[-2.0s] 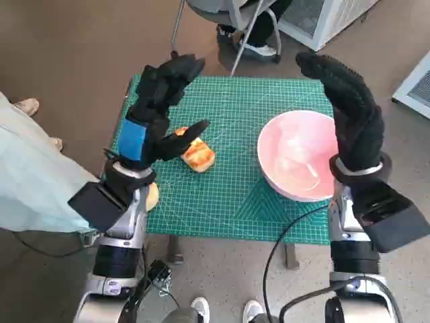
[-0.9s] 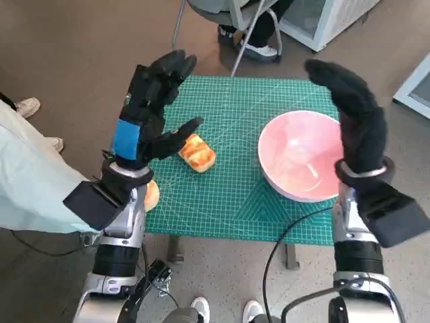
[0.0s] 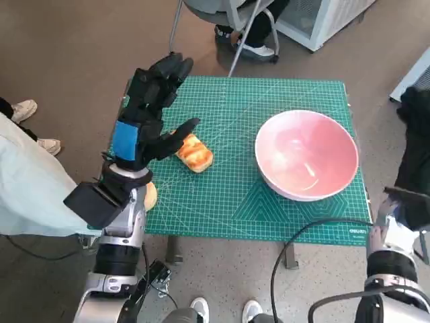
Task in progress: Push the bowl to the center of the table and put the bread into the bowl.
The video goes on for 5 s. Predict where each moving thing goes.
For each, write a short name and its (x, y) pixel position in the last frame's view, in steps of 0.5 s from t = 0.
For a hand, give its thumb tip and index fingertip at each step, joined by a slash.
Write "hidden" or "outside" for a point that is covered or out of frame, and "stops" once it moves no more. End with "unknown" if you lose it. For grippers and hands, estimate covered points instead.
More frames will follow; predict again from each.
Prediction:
pink bowl: (309, 155) (309, 155) (309, 155) (293, 155) (275, 152) (261, 151) stops
left robot hand: (198, 120)/(191, 61) (193, 118)/(185, 59) (184, 118)/(175, 55) (177, 120)/(166, 60) (171, 122)/(160, 63) (165, 124)/(151, 66) (161, 129)/(150, 73) (161, 133)/(164, 78) (170, 133)/(185, 82) (178, 144)/(198, 103) (182, 150)/(203, 116)
right robot hand: (429, 120)/(408, 92) (427, 123)/(394, 113) (394, 130)/(366, 124) (378, 126)/(349, 121) (363, 120)/(334, 114) (349, 112)/(320, 109) (352, 99)/(322, 94) (370, 70)/(328, 53) (364, 89)/(288, 54) (367, 116)/(284, 69) (371, 122)/(288, 73)

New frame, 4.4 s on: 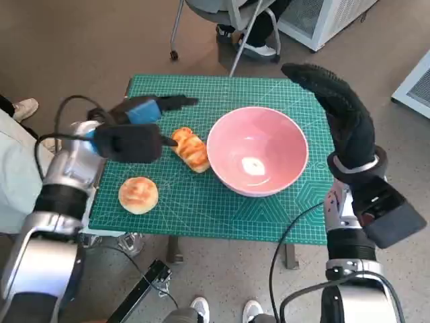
oblong striped bread loaf: (193, 149) (193, 149) (193, 149) (193, 150) (194, 152) (173, 143) (175, 110) (246, 88) (276, 126) (270, 142) (257, 160)
left robot hand: (177, 143)/(198, 101) (181, 149)/(202, 113) (185, 154)/(207, 126) (188, 158)/(209, 135) (188, 160)/(208, 139) (167, 152)/(186, 132) (160, 120)/(179, 86) (228, 96)/(253, 62) (260, 128)/(288, 103) (256, 142)/(285, 120) (247, 147)/(279, 115)
right robot hand: (367, 114)/(284, 68) (370, 121)/(287, 72) (373, 127)/(291, 77) (374, 133)/(293, 81) (373, 137)/(292, 85) (373, 136)/(291, 85) (373, 136)/(292, 85) (373, 135)/(292, 85) (378, 137)/(295, 84) (382, 140)/(298, 84) (384, 141)/(302, 85)

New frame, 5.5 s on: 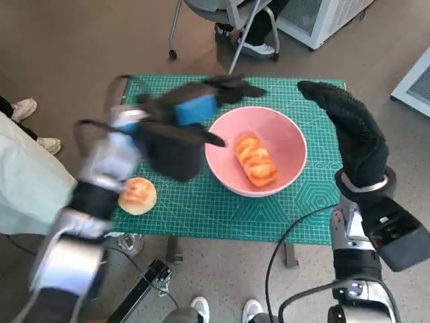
round bread bun: (139, 194) (139, 194) (139, 194) (140, 194) (141, 194) (142, 193) (147, 167) (171, 126) (216, 115) (233, 147) (240, 169)
left robot hand: (224, 144)/(265, 92) (157, 163)/(194, 108) (133, 185)/(166, 133) (129, 196)/(160, 151) (131, 200)/(162, 164) (134, 203)/(163, 176) (138, 181)/(167, 152) (162, 144)/(191, 109) (208, 133)/(239, 98) (224, 155)/(259, 120) (239, 144)/(270, 89)
right robot hand: (382, 141)/(299, 85) (385, 137)/(300, 82) (379, 137)/(294, 84) (377, 138)/(292, 85) (379, 138)/(294, 86) (381, 139)/(296, 87) (383, 137)/(297, 85) (382, 136)/(296, 83) (382, 136)/(295, 83) (388, 135)/(300, 81) (392, 135)/(305, 81)

